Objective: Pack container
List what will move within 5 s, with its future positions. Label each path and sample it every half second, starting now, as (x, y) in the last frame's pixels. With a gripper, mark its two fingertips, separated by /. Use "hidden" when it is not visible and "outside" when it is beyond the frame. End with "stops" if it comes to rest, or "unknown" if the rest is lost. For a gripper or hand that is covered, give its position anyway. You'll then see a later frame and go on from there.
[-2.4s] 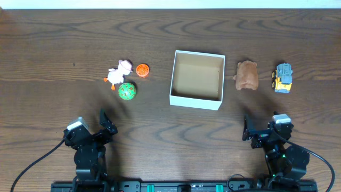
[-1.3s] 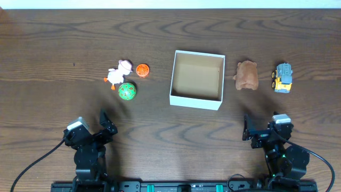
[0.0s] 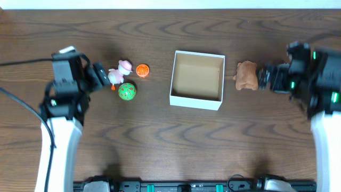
brown plush bear: (247, 75) (247, 75) (246, 76) (248, 71) (218, 54) (208, 69) (208, 75) stops
robot's left gripper: (70, 80)/(97, 68) (64, 84)/(89, 70) stops
robot's right gripper: (257, 66)/(284, 69) (242, 67)/(266, 68) (241, 76)/(251, 77) (249, 78)/(251, 78) (217, 50)/(219, 50) (204, 72)/(206, 72) (198, 72)/(217, 71) (267, 41)/(290, 47) (282, 65)/(302, 70) (278, 76)/(294, 80) (278, 76)/(288, 79)

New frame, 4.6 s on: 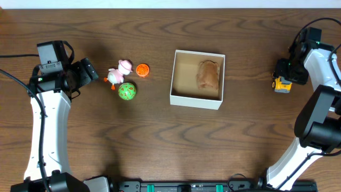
yellow and grey toy truck: (282, 78) (281, 78) (229, 41) (190, 59) (186, 63) (185, 67) stops
robot's left gripper: (65, 83)/(90, 70) (65, 83)/(90, 70) (65, 83)/(90, 70) (65, 83)/(90, 70) (65, 83)/(90, 70) (74, 81)/(95, 69) (102, 70)/(122, 68) (107, 58)/(126, 60) (117, 65)/(131, 71) (123, 62)/(123, 62) (167, 54)/(167, 55)
robot's right gripper: (276, 76)/(293, 80) (278, 76)/(288, 78) (226, 45)/(238, 42) (191, 64)/(197, 56) (186, 77)/(194, 57) (224, 42)/(253, 32) (262, 59)/(289, 68) (258, 68)/(284, 77) (258, 68)/(284, 78) (257, 70)/(284, 80) (257, 71)/(283, 81)

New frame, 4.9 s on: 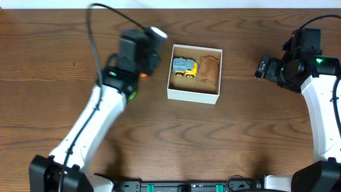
yellow and grey toy truck: (185, 67) (185, 67) (185, 73) (185, 77) stops
green patterned ball: (127, 91) (127, 91) (127, 91) (127, 91) (127, 91) (127, 91) (125, 93) hidden hidden (184, 95) (186, 96)
white cardboard box: (195, 74) (195, 74) (197, 79) (199, 83) stops
robot's left gripper: (151, 48)/(151, 49) (201, 77)/(202, 78) (208, 83)/(211, 90) (188, 58)/(204, 78) (103, 76)/(129, 76) (113, 91)/(135, 88) (120, 93)/(130, 92) (154, 61)/(167, 62) (180, 83)/(192, 87) (176, 81)/(196, 86) (123, 59)/(145, 57)

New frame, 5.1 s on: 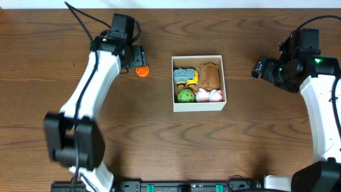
small round orange toy: (142, 70) (142, 70) (142, 70) (140, 71) (139, 71) hidden hidden (199, 82) stops
robot's left gripper: (120, 61)/(141, 59) (129, 69)/(147, 68) (131, 71)/(148, 72) (135, 68)/(146, 70) (136, 47)/(149, 51) (200, 65)/(211, 73) (188, 67)/(209, 82) (104, 38)/(139, 43) (63, 54)/(100, 49) stops
robot's right gripper: (253, 71)/(278, 81) (253, 71)/(279, 81) (253, 71)/(278, 81) (253, 73)/(278, 83) (253, 73)/(278, 83) (253, 73)/(278, 83) (253, 72)/(278, 82) (262, 46)/(292, 49) (275, 54)/(313, 49) (269, 67)/(304, 63) (267, 74)/(302, 73)

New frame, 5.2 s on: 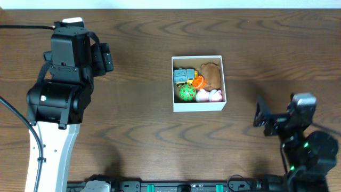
robot's left gripper: (64, 54)/(100, 49) (64, 54)/(100, 49) (64, 54)/(100, 49) (64, 54)/(100, 49) (63, 61)/(99, 56) (68, 91)/(100, 83) (75, 111)/(105, 105) (81, 121)/(109, 115) (85, 124)/(112, 118) stops
robot's right gripper: (258, 97)/(290, 95) (249, 114)/(278, 112) (246, 115)/(273, 114) stops

